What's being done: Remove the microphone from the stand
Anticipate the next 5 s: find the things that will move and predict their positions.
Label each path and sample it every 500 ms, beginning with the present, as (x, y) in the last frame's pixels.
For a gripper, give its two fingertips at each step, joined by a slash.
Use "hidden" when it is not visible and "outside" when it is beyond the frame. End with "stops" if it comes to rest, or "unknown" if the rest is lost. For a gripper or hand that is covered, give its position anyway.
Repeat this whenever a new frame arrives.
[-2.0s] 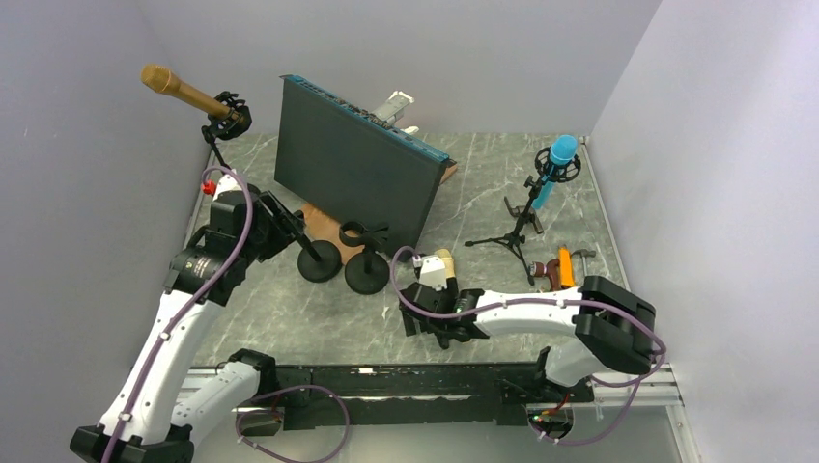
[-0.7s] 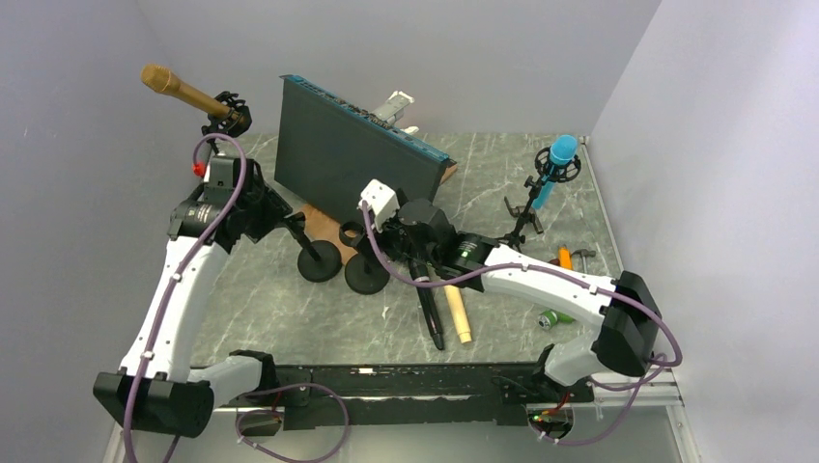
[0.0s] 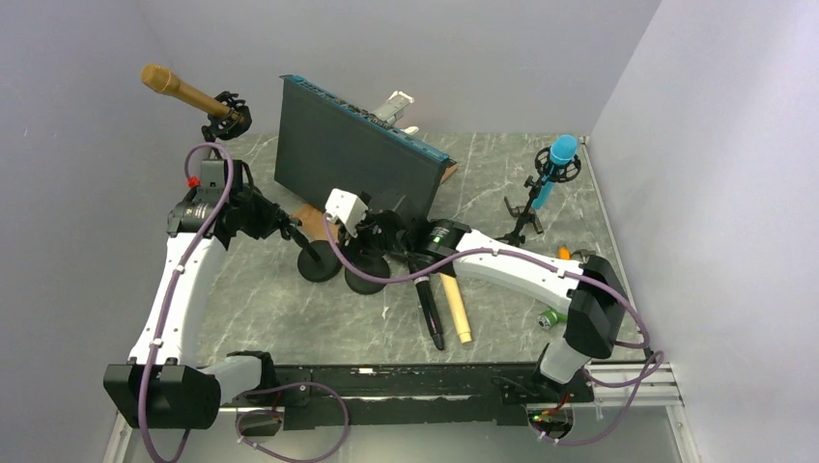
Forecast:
gold microphone: (191, 96) (191, 96) (191, 96) (191, 96) (191, 96) (191, 96) (191, 96) (191, 96) (190, 95) (188, 86) (183, 76)
short black round-base stand: (308, 247) (297, 249) (290, 248) (282, 252) stops
black round-base stand with ring clip: (366, 257) (366, 257) (371, 262) (380, 261) stops
robot's left gripper: (281, 223)/(285, 217) (263, 234)/(267, 228) (256, 229)/(260, 224) (248, 232)/(253, 226) (256, 221)/(261, 216) (240, 211)/(257, 196) (230, 166)/(246, 154) (221, 125)/(234, 110) (185, 120)/(199, 104) (184, 102)/(199, 88) (186, 85)/(193, 79)
robot's right gripper: (347, 254)/(360, 222) (343, 255)/(351, 234) (347, 256)/(357, 236) (359, 249)/(370, 230) (358, 248)/(372, 228) (346, 243)/(369, 211) (346, 235)/(373, 200) (379, 237)/(410, 203) (391, 234)/(422, 200) stops

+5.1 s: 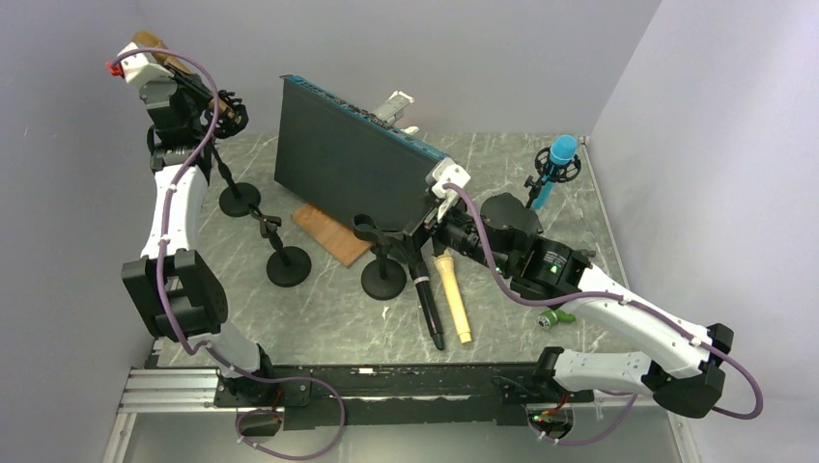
gold microphone: (182, 73) (184, 75) (264, 105) (378, 185) (461, 274) (479, 295) stops
robot's left gripper: (184, 83)/(192, 77) (167, 76)/(175, 69) (204, 81)/(212, 73) (414, 216)/(423, 215) (475, 284)/(484, 282) (473, 291)/(482, 289) (467, 289)/(487, 286) (489, 266)/(508, 270) (377, 182)/(396, 189) (230, 136)/(256, 126) (203, 130)/(211, 114)
robot's right gripper: (387, 234)/(418, 199) (371, 227)/(402, 194) (402, 216)/(439, 191) (506, 212)/(543, 207) (508, 225)/(541, 221) (543, 241)/(575, 239) (546, 245)/(578, 245) (533, 243)/(568, 243) (512, 234)/(551, 231) (502, 234)/(542, 230) (490, 231)/(528, 223)

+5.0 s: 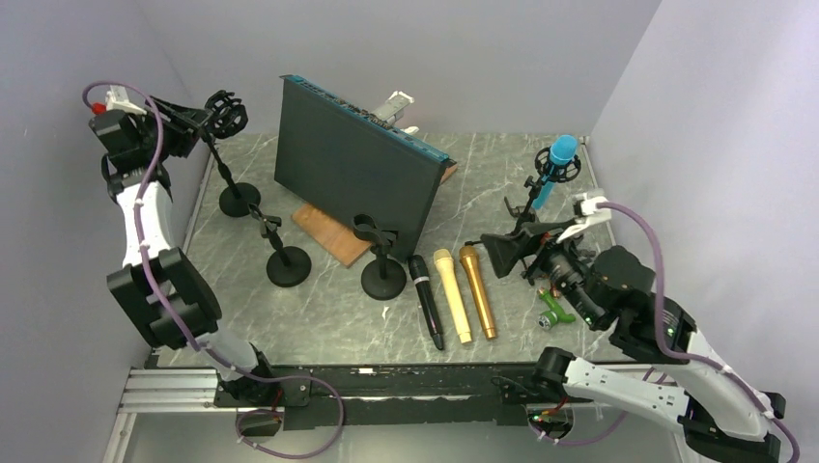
tall round-base stand with shock mount: (225, 155) (225, 155) (225, 155) (225, 155) (229, 161) (232, 167) stops
robot's left gripper: (202, 127)/(209, 112) (186, 123)/(196, 110) (195, 137)/(202, 125) (195, 136)/(201, 127) (199, 153)/(207, 144) (207, 164)/(215, 155) (207, 168)/(217, 157) (218, 143)/(232, 134) (304, 142)/(323, 144) (318, 136)/(339, 145) (330, 147)/(354, 162)
robot's right gripper: (482, 233)/(521, 223) (465, 244)/(502, 230) (467, 240)/(504, 227) (456, 240)/(494, 226) (450, 239)/(488, 225) (445, 240)/(483, 226) (439, 241)/(477, 227) (427, 229)/(467, 216) (417, 210)/(459, 198) (437, 185)/(481, 180) (506, 180)/(554, 185)

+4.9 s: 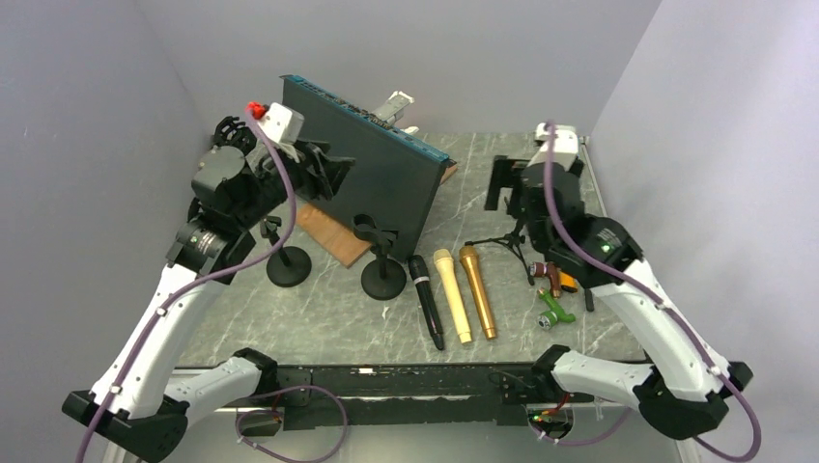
blue microphone: hidden (553, 171) (553, 170) (544, 172) (498, 195) (451, 219) (406, 238) (364, 233) (343, 243) (352, 241) (360, 257)
black tripod microphone stand: (525, 216) (525, 216) (525, 216) (520, 219) (493, 241) (466, 263) (436, 282) (387, 279) (356, 292) (359, 289) (363, 297)
robot's left gripper: (328, 145)/(351, 158) (332, 155)/(358, 173) (342, 158)/(365, 178) (337, 158)/(361, 177) (334, 157)/(358, 175) (336, 157)/(359, 172) (303, 150)/(332, 165) (236, 179)/(268, 189) (257, 199)/(286, 208) (270, 210)/(297, 218) (294, 216)/(323, 226)
robot's right gripper: (495, 182)/(543, 185) (523, 193)/(564, 204) (513, 203)/(536, 208) (523, 193)/(531, 194) (528, 174)/(537, 175) (490, 221)/(496, 217) (413, 277)/(415, 270) (341, 276)/(345, 268) (328, 269)/(336, 263) (335, 265)/(343, 261) (339, 286)/(364, 273)

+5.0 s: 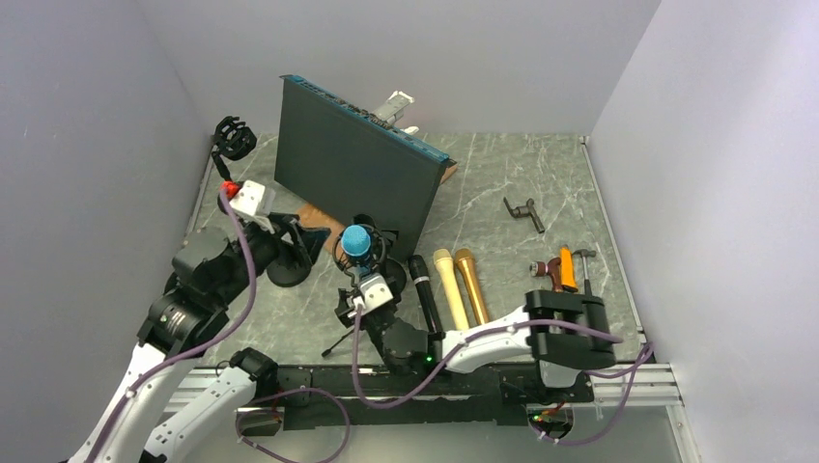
blue microphone: (361, 258) (360, 257) (360, 256) (365, 251) (378, 245) (392, 238) (409, 240) (433, 258) (469, 255) (501, 259) (495, 270)
robot's left gripper: (300, 217)/(329, 228) (337, 222)/(357, 244) (359, 230)/(371, 246) (354, 210)/(367, 227) (348, 167)/(363, 186) (346, 163)/(358, 183) (407, 205)/(411, 211) (423, 220)/(424, 224) (412, 217)/(419, 225) (330, 204)/(345, 218) (328, 231)/(351, 248)
robot's right gripper: (338, 288)/(367, 272) (355, 310)/(389, 284) (382, 311)/(414, 287) (399, 304)/(433, 286) (406, 302)/(441, 286) (402, 287)/(439, 268) (398, 270)/(434, 244) (414, 268)/(429, 258) (451, 259)/(464, 255) (495, 263)/(508, 263) (489, 280)/(501, 280)

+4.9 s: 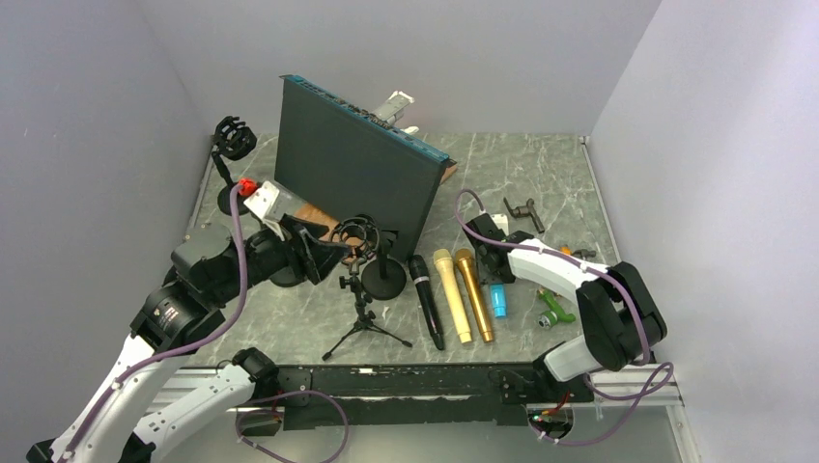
black tripod microphone stand: (362, 293) (362, 293) (362, 293) (362, 293) (362, 293) (362, 293) (343, 283) (344, 274) stops
robot's left gripper: (329, 229)/(350, 245) (333, 250)/(354, 265) (344, 264)/(361, 276) (344, 269)/(360, 281) (320, 258)/(339, 274) (284, 244)/(309, 258) (273, 244)/(298, 256) (274, 257)/(298, 266) (278, 268)/(303, 278) (313, 267)/(336, 279) (333, 266)/(349, 275)
robot's right gripper: (489, 280)/(501, 280) (485, 278)/(499, 278) (480, 276)/(501, 276) (461, 261)/(493, 260) (384, 317)/(404, 294) (377, 338)/(387, 325) (360, 320)/(360, 320) (343, 317)/(355, 308) (349, 334)/(375, 309) (357, 324)/(384, 301) (360, 318)/(386, 299)

